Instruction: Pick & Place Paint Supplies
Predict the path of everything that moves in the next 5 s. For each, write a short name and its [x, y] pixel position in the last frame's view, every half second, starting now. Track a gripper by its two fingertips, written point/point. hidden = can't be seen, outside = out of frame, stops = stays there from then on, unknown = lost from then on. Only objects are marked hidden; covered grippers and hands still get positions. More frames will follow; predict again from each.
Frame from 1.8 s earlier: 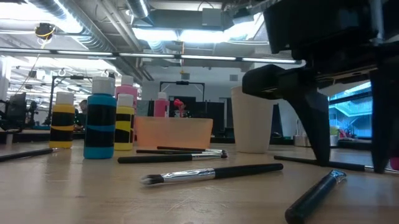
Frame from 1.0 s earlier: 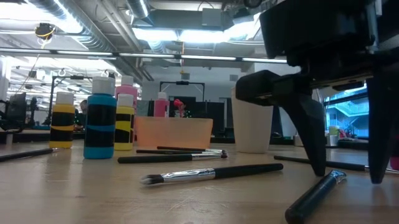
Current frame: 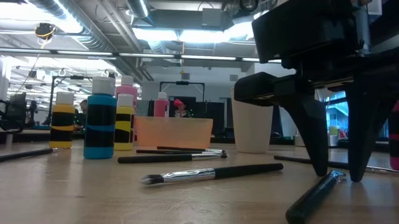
thick black paintbrush: [317, 195] [317, 195] [300, 191] [272, 184] [271, 172] [283, 145] hidden hidden hidden hidden hidden
robot's right gripper: [363, 189]/[331, 183] [364, 189]/[331, 183] [352, 187]/[339, 185] [347, 187]/[346, 186] [345, 180]/[345, 180] [359, 142]/[359, 142] [343, 69]/[343, 69] outside outside outside outside

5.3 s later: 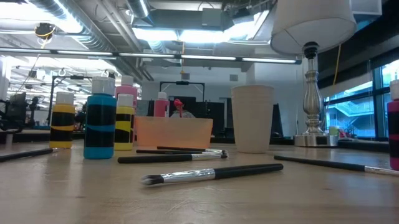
thick black paintbrush: hidden hidden [267, 2] [271, 20] [278, 57] [272, 69] [265, 81] [264, 83] [265, 86] hidden hidden
robot's right gripper: outside outside [288, 6]/[288, 6] [294, 25]/[294, 25] [292, 38]/[292, 38] [281, 47]/[281, 47] [279, 56]/[279, 56] [277, 60]/[277, 60] [279, 65]/[278, 64] [280, 67]/[270, 60] [287, 24]/[277, 11]

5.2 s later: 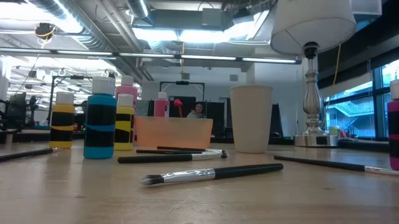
robot's left gripper: outside outside outside outside [152, 12]/[166, 2] [151, 24]/[163, 17] [145, 27]/[156, 20] [107, 46]/[120, 42] [110, 54]/[123, 51] [114, 54]/[127, 50] [108, 63]/[123, 59]

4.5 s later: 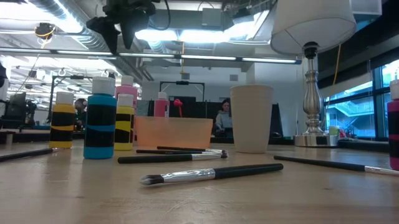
robot's left gripper: [114, 54]/[127, 50] [108, 63]/[123, 59] [119, 65]/[135, 61] [121, 75]/[136, 72] [120, 78]/[136, 75] [121, 78]/[135, 76] [121, 79]/[134, 77] [121, 81]/[135, 79] [121, 85]/[134, 83] stops

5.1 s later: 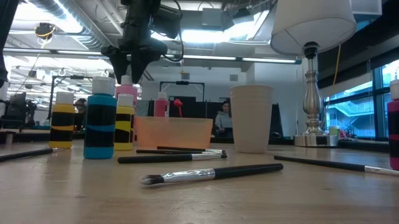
light pink paint bottle: [126, 110] [126, 110] [126, 110] [126, 110] [126, 110] [125, 110] [125, 110] [122, 107] [130, 81] [140, 73] [149, 67]
robot's left gripper: [120, 85]/[134, 84] [122, 85]/[135, 84] [119, 84]/[133, 84] [119, 85]/[133, 84] [121, 85]/[133, 84] [119, 91]/[129, 91] [122, 90]/[129, 90] [117, 83]/[123, 83] [126, 58]/[132, 57] [134, 52]/[140, 50] [140, 46]/[146, 44]

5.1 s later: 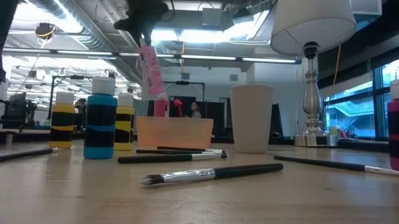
light pink paint bottle: [150, 67] [175, 74] [177, 85] [179, 96] [179, 102] [178, 107] [177, 109] [175, 111] [175, 111] [174, 113] [174, 115]
robot's left gripper: [143, 49]/[149, 47] [165, 58]/[170, 56] [168, 69]/[172, 67] [172, 80]/[176, 79] [173, 86]/[176, 85] [173, 91]/[176, 90] [172, 93]/[175, 92] [170, 95]/[172, 94] [170, 95]/[173, 94] [170, 98]/[173, 97] [169, 98]/[172, 98]

